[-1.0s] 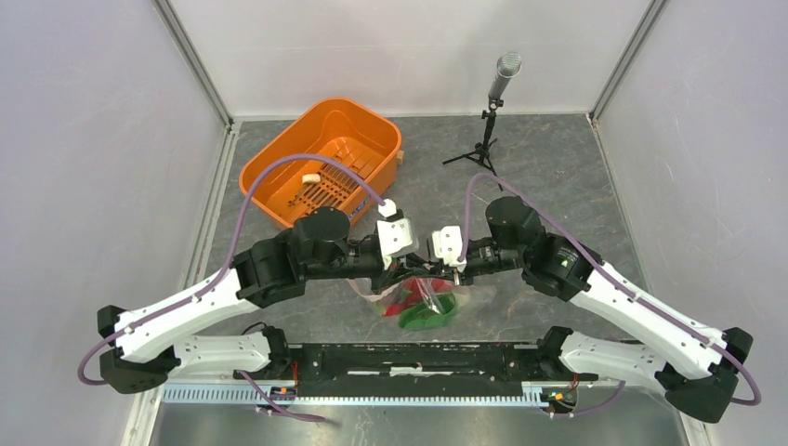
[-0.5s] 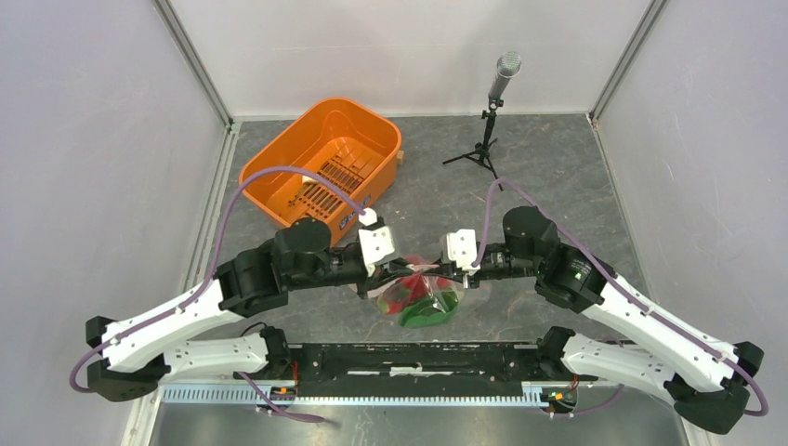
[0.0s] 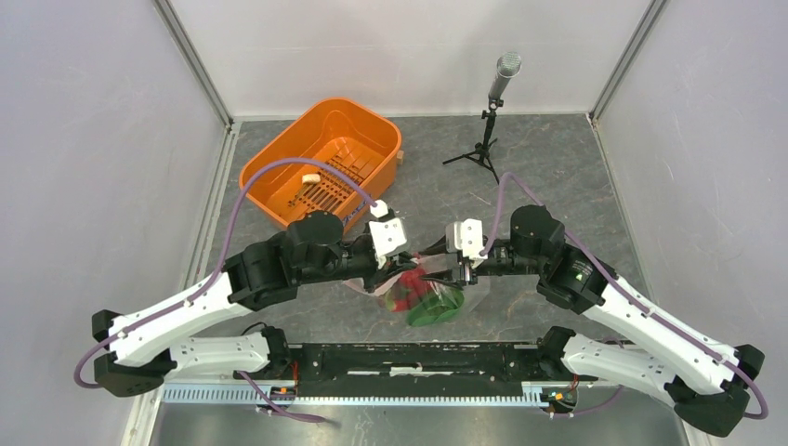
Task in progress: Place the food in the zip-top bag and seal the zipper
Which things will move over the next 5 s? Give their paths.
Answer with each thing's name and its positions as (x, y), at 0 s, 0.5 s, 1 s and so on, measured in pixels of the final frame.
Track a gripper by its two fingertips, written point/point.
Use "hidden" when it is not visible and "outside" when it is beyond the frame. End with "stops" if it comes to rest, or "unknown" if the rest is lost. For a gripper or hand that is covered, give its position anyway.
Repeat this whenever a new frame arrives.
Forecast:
clear zip-top bag with toy food and pink zipper: (417, 292) (417, 291) (413, 287) (415, 272) (431, 256) (440, 252) (446, 253) stops
robot's left gripper: (416, 261)/(416, 263) (415, 261)/(416, 263) (399, 258)/(400, 259) (362, 254)/(363, 255) (344, 239)/(365, 271) (344, 232)/(372, 263) (321, 226)/(354, 252) (325, 226)/(358, 251) (333, 233)/(367, 253) (321, 229)/(357, 243) (287, 205)/(323, 201)
robot's right gripper: (419, 276)/(419, 255) (420, 261)/(420, 261) (429, 254)/(429, 254) (452, 232)/(452, 232) (471, 219)/(471, 219) (494, 179)/(494, 179) (436, 255)/(448, 236) (435, 240)/(458, 222) (456, 269)/(479, 259) (469, 263)/(498, 254) (515, 221)/(556, 220)

